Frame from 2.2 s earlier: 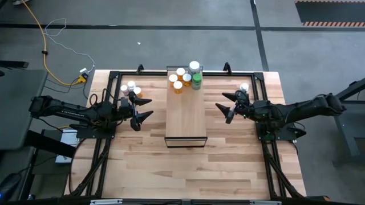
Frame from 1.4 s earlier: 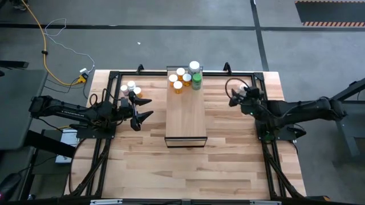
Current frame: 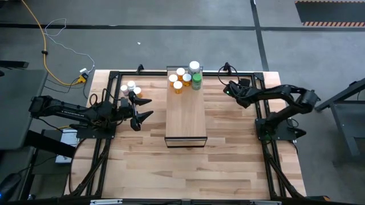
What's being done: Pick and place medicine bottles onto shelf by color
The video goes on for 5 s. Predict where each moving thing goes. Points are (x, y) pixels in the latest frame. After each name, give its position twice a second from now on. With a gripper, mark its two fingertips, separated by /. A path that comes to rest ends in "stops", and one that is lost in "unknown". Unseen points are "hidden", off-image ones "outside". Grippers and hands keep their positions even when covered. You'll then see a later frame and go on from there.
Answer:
white bottle with blue label: hidden hidden hidden hidden (224, 96) (211, 97) (198, 99) (191, 100) (191, 99) (192, 97) (193, 95)
robot's right gripper: (238, 85)/(249, 87) (237, 88)/(248, 89) (238, 89)/(246, 90) (238, 87)/(245, 88) (217, 95)/(222, 91) (200, 105)/(203, 98) (187, 104)/(192, 97) (187, 102)/(191, 95) (187, 102)/(191, 95) (187, 102)/(191, 95) (185, 101)/(193, 90)

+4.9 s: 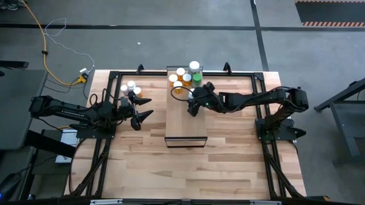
robot's left gripper: (151, 100)/(153, 110) (151, 100)/(153, 110) (152, 100)/(153, 111) (152, 100)/(153, 111) (152, 100)/(153, 111) (152, 100)/(153, 111) (140, 93)/(148, 97) (134, 89)/(143, 92) (136, 88)/(145, 92) (141, 90)/(149, 94) (143, 91)/(151, 94)
robot's right gripper: (186, 100)/(194, 90) (187, 103)/(194, 92) (205, 99)/(214, 89) (224, 100)/(232, 91) (228, 103)/(232, 93) (228, 103)/(233, 93) (228, 100)/(234, 91) stops

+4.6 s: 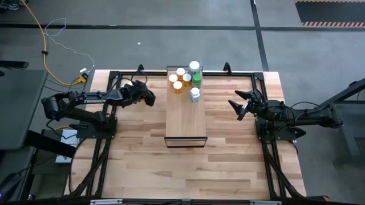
orange pill bottle: hidden hidden hidden hidden hidden hidden hidden (153, 88) (163, 85) hidden hidden
robot's left gripper: (142, 91)/(150, 95) (142, 90)/(151, 94) (139, 89)/(148, 92) (142, 90)/(150, 93) (143, 91)/(151, 95) (143, 93)/(148, 95) (142, 89)/(148, 91) (152, 85)/(157, 89) (165, 85)/(169, 90) (172, 86)/(176, 91) (173, 85)/(177, 91)

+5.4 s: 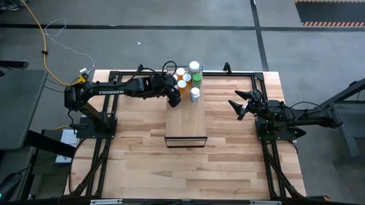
robot's left gripper: (174, 85)/(178, 91) (174, 84)/(179, 92) (175, 78)/(180, 89) (158, 79)/(165, 88) (132, 79)/(142, 83) (128, 79)/(138, 83) (128, 79)/(138, 82) (128, 84)/(138, 88) (131, 85)/(139, 88) (136, 84)/(143, 87) (140, 79)/(147, 83)

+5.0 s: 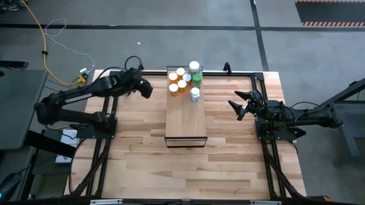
robot's left gripper: (140, 79)/(147, 83) (154, 95)/(158, 102) (179, 94)/(183, 101) (184, 93)/(187, 100) (184, 91)/(187, 99) (184, 91)/(187, 99) (184, 89)/(187, 99) (170, 76)/(175, 86) (141, 77)/(151, 82) (124, 80)/(134, 81) (117, 90)/(127, 88)

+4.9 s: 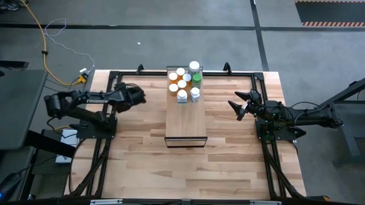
small white bottle with purple label: hidden hidden hidden hidden hidden (168, 104) (176, 100) stops
robot's left gripper: (118, 89)/(127, 87) (121, 89)/(130, 87) (121, 89)/(129, 88) (129, 85)/(134, 84) (142, 84)/(147, 87) (166, 100)/(170, 105) (175, 95)/(178, 100) (175, 98)/(178, 103) (175, 99)/(178, 105) (174, 96)/(177, 102) (169, 91)/(174, 101)

